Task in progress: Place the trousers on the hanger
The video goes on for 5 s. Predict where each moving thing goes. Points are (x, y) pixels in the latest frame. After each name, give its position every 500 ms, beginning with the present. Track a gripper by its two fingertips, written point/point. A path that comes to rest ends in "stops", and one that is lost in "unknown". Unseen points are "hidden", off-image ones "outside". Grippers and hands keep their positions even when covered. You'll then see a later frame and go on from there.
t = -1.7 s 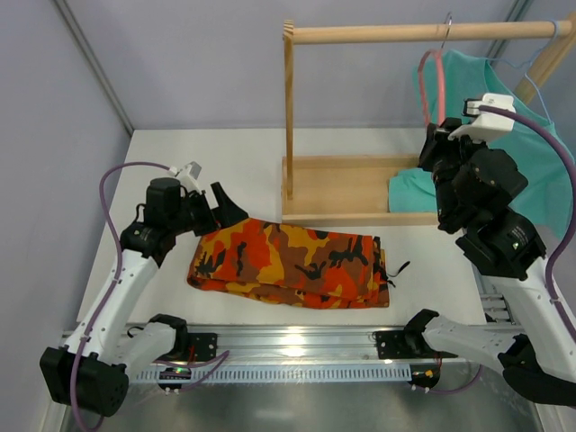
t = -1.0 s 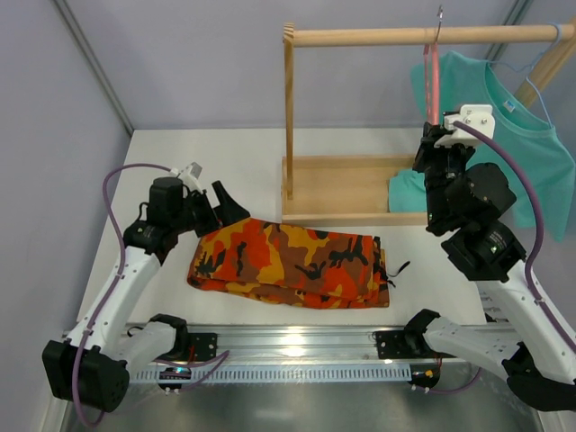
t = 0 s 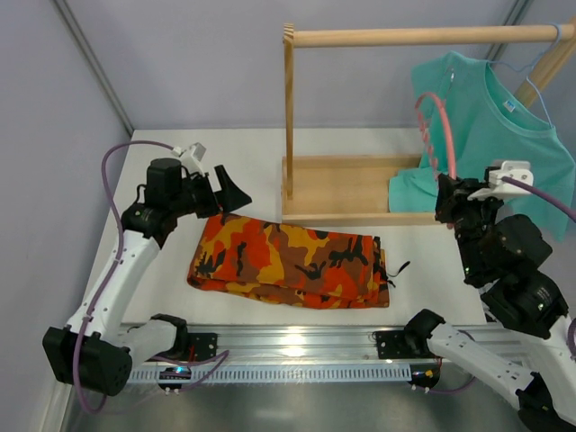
pink hanger: (440, 153) (373, 201) (346, 224) (343, 232) (345, 236) (345, 239) (343, 241) (341, 240) (351, 239) (332, 240) (318, 240)
robot's left gripper: (228, 205)/(250, 199) (254, 203)/(271, 200) (275, 204)/(289, 202) (310, 198)/(325, 198) (333, 193)/(346, 192) (342, 189)/(346, 189) (345, 190)/(348, 190) (336, 191)/(345, 189) (289, 175)/(305, 170) (190, 193)/(209, 182) (195, 226)/(212, 215)
robot's right gripper: (441, 173)/(444, 173) (372, 216)/(375, 215) (351, 250)/(353, 250) (344, 264)/(346, 264) (346, 267)/(348, 266) (345, 267)/(354, 266) (332, 237)/(343, 235) (338, 230)/(340, 229) (341, 225)/(343, 225) (317, 228)/(319, 228) (294, 229)/(295, 229)

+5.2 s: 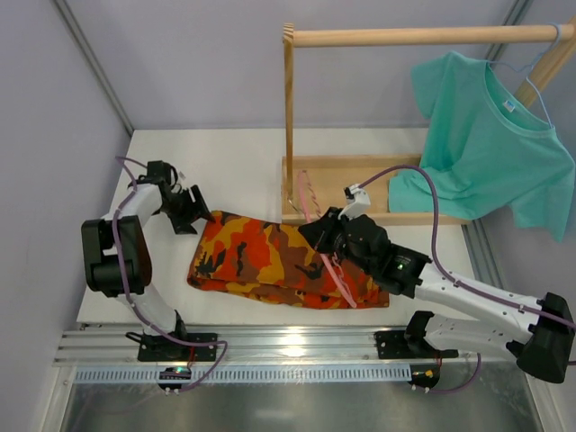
pink hanger: (321, 239) (298, 237) (276, 233) (258, 226) (261, 245) (282, 251) stops
orange camouflage trousers: (287, 264) (281, 262) (274, 259) (269, 256) (266, 256) (265, 256) (265, 256) (265, 255) (265, 255) (265, 254) (276, 252)
robot's left gripper: (199, 231)/(215, 221) (212, 232)/(214, 230) (192, 235)/(192, 234) (189, 234)/(189, 234) (186, 235)/(186, 234) (186, 234)/(186, 234) (186, 233)/(186, 233) (172, 235)/(188, 222) (168, 264)/(185, 250) (177, 252)/(177, 252) (218, 224)/(218, 224)
robot's right gripper: (300, 228)/(301, 228) (291, 234)/(292, 234) (247, 229)/(247, 229) (231, 215)/(231, 215) (246, 242)/(247, 243) (270, 238)/(272, 239) (284, 240)/(286, 240) (285, 241)/(286, 241) (281, 242)/(283, 242) stops

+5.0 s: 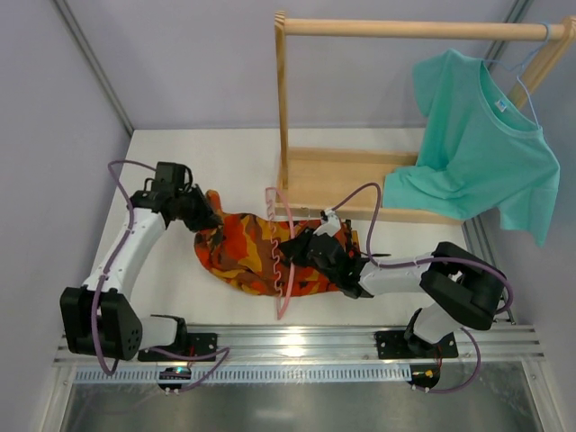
pink hanger: (284, 251) (286, 252) (287, 253) (284, 253) (280, 253) (275, 253) (274, 255) stops
orange camouflage trousers: (276, 252) (280, 252) (283, 252) (285, 253) (287, 253) stops
robot's left gripper: (223, 222)/(223, 222) (274, 224)/(274, 224) (281, 216)/(290, 212) (240, 216)/(241, 215) (261, 255)/(261, 255) (270, 257)/(270, 257) (258, 238)/(270, 236) (261, 242)/(274, 239) (269, 241)/(278, 239) (276, 241)/(278, 240) (275, 241)/(277, 240)
robot's right gripper: (280, 245)/(282, 246) (284, 256)/(290, 258) (287, 261)/(291, 262) (287, 262)/(290, 262) (278, 262)/(280, 262) (265, 264)/(268, 264) (268, 271)/(270, 271) (266, 271)/(268, 271) (264, 272)/(266, 272) (275, 269)/(285, 269) (284, 250)/(296, 253)

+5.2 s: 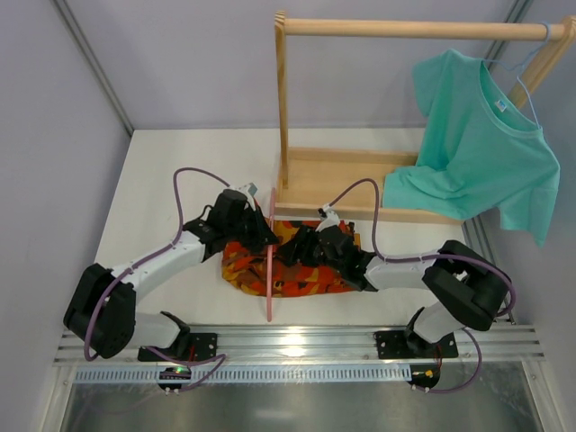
pink hanger: (270, 254) (269, 253) (260, 254) (256, 253) (255, 256) (250, 256) (239, 254) (228, 252) (227, 251) (231, 249) (233, 249)
orange camouflage trousers: (289, 256) (288, 255) (286, 254) (292, 249) (298, 253) (296, 254) (283, 255) (270, 256) (270, 255) (278, 250) (284, 249)
robot's left gripper: (275, 241)/(277, 240) (275, 240)/(277, 239) (264, 239)/(266, 239) (258, 239)/(260, 239) (258, 243)/(260, 242) (251, 243)/(254, 242) (229, 255)/(245, 253) (218, 249)/(232, 246) (223, 246)/(231, 244) (229, 242)/(232, 241) (217, 250)/(219, 250)
robot's right gripper: (278, 250)/(291, 252) (269, 250)/(277, 252) (268, 263)/(268, 263) (319, 270)/(319, 270) (338, 275)/(338, 275) (334, 276)/(339, 279) (319, 260)/(333, 262) (299, 254)/(314, 255) (289, 253)/(303, 254) (299, 249)/(299, 249) (322, 255)/(322, 255)

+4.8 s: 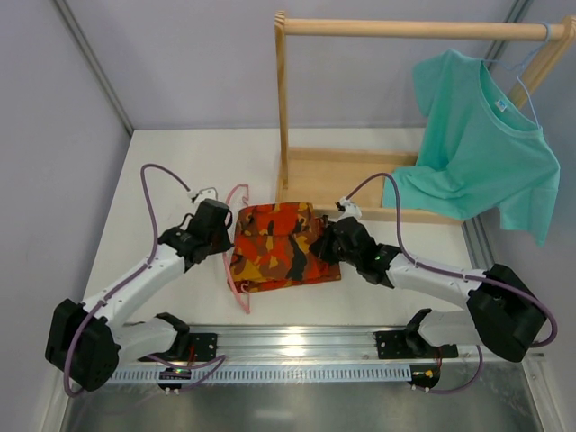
pink hanger: (233, 248) (233, 251) (233, 253) (233, 252) (233, 252) (235, 250) (240, 252) (246, 260) (250, 268) stops
orange camouflage trousers: (283, 247) (285, 251) (287, 255) (287, 255) (287, 255) (289, 253) (295, 254) (302, 260) (306, 263) stops
robot's left gripper: (224, 241)/(226, 241) (217, 252)/(218, 252) (217, 254)/(218, 254) (217, 254)/(218, 254) (217, 254)/(218, 254) (217, 255)/(217, 255) (224, 253)/(225, 253) (230, 263)/(231, 263) (232, 274)/(233, 274) (237, 273)/(237, 273) (235, 278)/(236, 278)
robot's right gripper: (312, 247)/(313, 247) (317, 258)/(317, 258) (310, 247)/(321, 248) (311, 248)/(323, 248) (311, 247)/(323, 246) (317, 245)/(317, 245) (342, 249)/(342, 249) (344, 252)/(345, 252) (348, 252)/(348, 252) (356, 255)/(361, 258) (307, 260)/(316, 260)

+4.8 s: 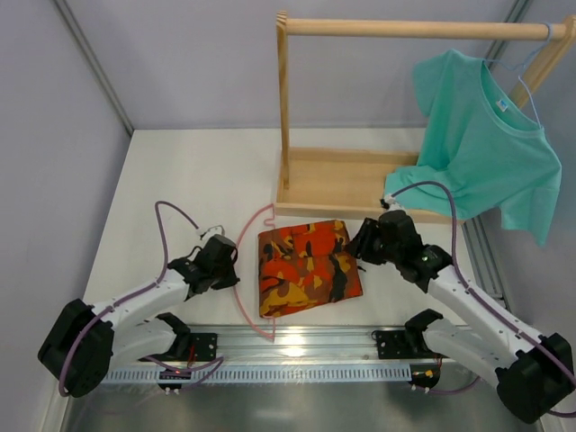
pink hanger: (252, 272) (252, 272) (251, 272) (251, 272) (251, 272) (252, 272) (251, 271) (248, 267) (256, 249) (275, 238) (284, 232)
orange camouflage trousers: (308, 267) (307, 268) (305, 269) (305, 269) (305, 269) (305, 268) (305, 268) (305, 267) (305, 258) (304, 246) (299, 239)
robot's left gripper: (235, 278)/(236, 278) (234, 278)/(235, 278) (233, 279)/(233, 279) (232, 279)/(233, 279) (233, 277)/(233, 276) (236, 275)/(236, 275) (237, 274)/(237, 274) (235, 274)/(236, 273) (243, 245)/(245, 244) (270, 223)/(277, 219) (283, 215)/(293, 211)
robot's right gripper: (345, 249)/(354, 251) (267, 291)/(274, 290) (290, 283)/(298, 283) (347, 273)/(356, 279) (327, 261)/(341, 263) (247, 302)/(260, 294) (231, 307)/(244, 298) (241, 304)/(242, 303) (243, 281)/(243, 281) (263, 266)/(264, 266) (280, 258)/(280, 258)

